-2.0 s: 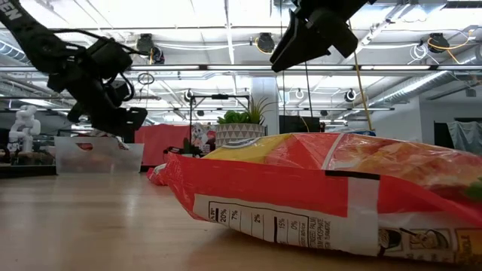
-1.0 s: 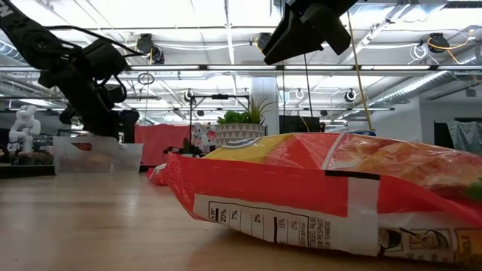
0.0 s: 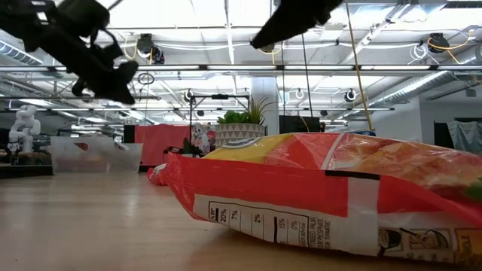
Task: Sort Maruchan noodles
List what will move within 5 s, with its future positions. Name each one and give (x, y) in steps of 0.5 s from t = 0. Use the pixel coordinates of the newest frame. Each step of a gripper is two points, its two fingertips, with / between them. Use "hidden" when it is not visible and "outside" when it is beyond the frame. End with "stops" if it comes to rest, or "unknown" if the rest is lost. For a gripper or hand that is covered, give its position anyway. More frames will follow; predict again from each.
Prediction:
orange Maruchan noodle packet: (196, 171) (196, 171) (196, 171) (195, 171) (195, 170) (193, 170) (195, 126) (211, 79) (230, 54) (238, 52) (252, 32)
robot's left gripper: (133, 104)/(135, 103) (145, 85)/(146, 84) (126, 89)/(126, 87) (125, 80)/(124, 78) (124, 81)/(123, 80) (120, 85)/(119, 83) (120, 92)/(119, 90) (130, 90)/(125, 83) (165, 28)/(145, 2) (197, 10)/(192, 5) (196, 9)/(200, 31)
robot's right gripper: (258, 41)/(260, 43) (241, 71)/(247, 78) (250, 134)/(256, 132) (246, 176)/(256, 167) (241, 183)/(249, 180) (243, 181)/(245, 180) (240, 127)/(241, 127) (256, 62)/(256, 62) (275, 38)/(276, 38) (276, 45)/(276, 45) (294, 25)/(294, 26)

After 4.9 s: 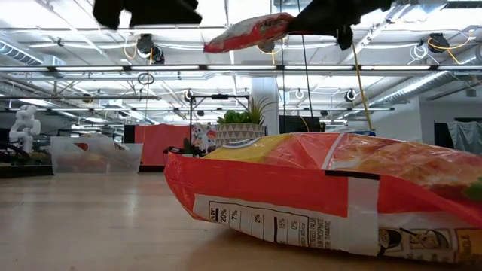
orange Maruchan noodle packet: (251, 32) (253, 33) (241, 45) (229, 41) (229, 47) (228, 53) (226, 57) (225, 54) (224, 51) stops
robot's left gripper: (199, 4)/(203, 20) (197, 23)/(200, 66) (209, 24)/(211, 69) (211, 23)/(213, 68) (212, 25)/(216, 63) (221, 27)/(224, 57) (222, 30)/(224, 54) (230, 30)/(233, 45) (230, 31)/(234, 45) (227, 33)/(231, 44) (227, 34)/(231, 44)
robot's right gripper: (290, 27)/(290, 27) (294, 27)/(294, 28) (279, 36)/(280, 37) (268, 36)/(268, 37) (268, 44)/(269, 45) (270, 45)/(270, 46) (273, 54)/(273, 55) (269, 46)/(270, 47) stops

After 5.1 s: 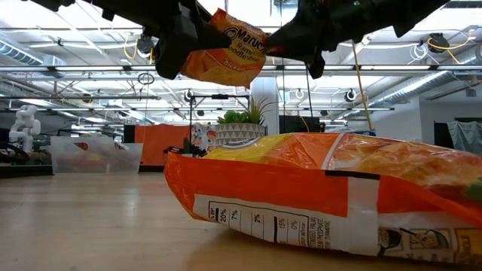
orange Maruchan noodle packet: (223, 50) (213, 25) (193, 1) (183, 0) (121, 7) (32, 18) hidden hidden hidden hidden hidden
robot's left gripper: (227, 33)/(230, 43) outside/(214, 2) outside outside outside outside outside outside outside outside outside
robot's right gripper: (268, 38)/(269, 45) outside/(278, 13) outside outside outside outside outside outside outside stops

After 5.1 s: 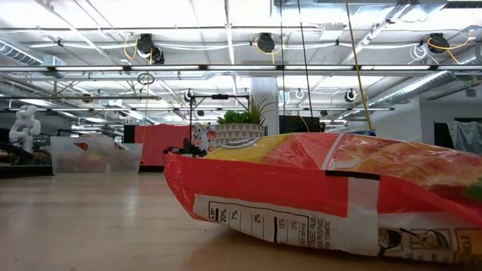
robot's left gripper: outside outside outside (74, 40)/(49, 41) outside (197, 24)/(193, 16) (205, 24)/(201, 18) (219, 30)/(217, 28) (250, 14)/(245, 6) (260, 12)/(258, 5) (262, 8)/outside
robot's right gripper: outside outside outside outside outside outside outside/(321, 19) (325, 23)/(323, 51) (386, 34)/(371, 66) (424, 76)/(395, 98) (461, 88)/(424, 109)

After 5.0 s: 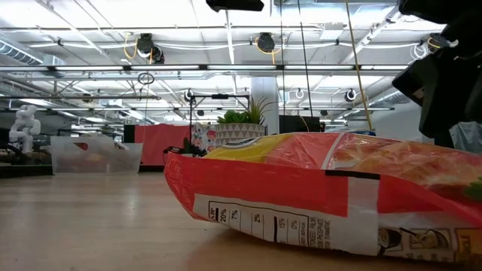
orange Maruchan noodle packet: (340, 194) (340, 194) (333, 195) (328, 196) (325, 190) (285, 152) (270, 120) (268, 122) (264, 124) stops
robot's left gripper: (262, 8)/outside (262, 6)/outside (244, 32)/(237, 26) (240, 36)/(235, 29) (215, 60)/(210, 51) (207, 68)/(207, 57) (237, 56)/(243, 40) (243, 52)/(252, 36) (242, 51)/(251, 35) (233, 61)/(243, 52) (232, 81)/(245, 75)
robot's right gripper: (461, 88)/(424, 109) (454, 180)/(421, 184) (424, 177)/(389, 182) (383, 179)/(381, 180) (347, 172)/(347, 172) (292, 105)/(292, 105) (283, 65)/(283, 65) (276, 73)/(276, 73) (275, 76)/(275, 76) stops

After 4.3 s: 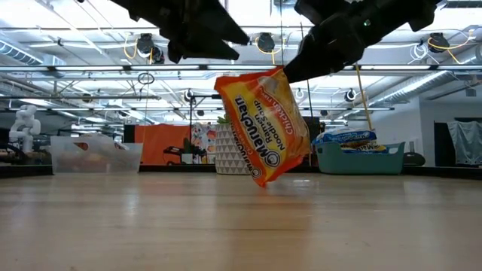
orange Maruchan noodle packet: (264, 124) (265, 125) (266, 127) (266, 129) (268, 131) (263, 110) (232, 18) (143, 0) hidden hidden hidden
robot's left gripper: (240, 56)/(248, 42) (232, 70)/(241, 64) (243, 105)/(258, 97) (253, 123)/(268, 120) (258, 120)/(264, 121) (263, 110)/(266, 112) outside outside outside outside outside
robot's right gripper: (275, 78)/(275, 78) (275, 80)/(275, 80) (275, 80)/(275, 80) (279, 86)/(279, 86) (282, 90)/(282, 90) (291, 65)/(291, 68) (321, 17)/(320, 25) outside/(332, 8) outside/(333, 7) outside/(334, 4) outside

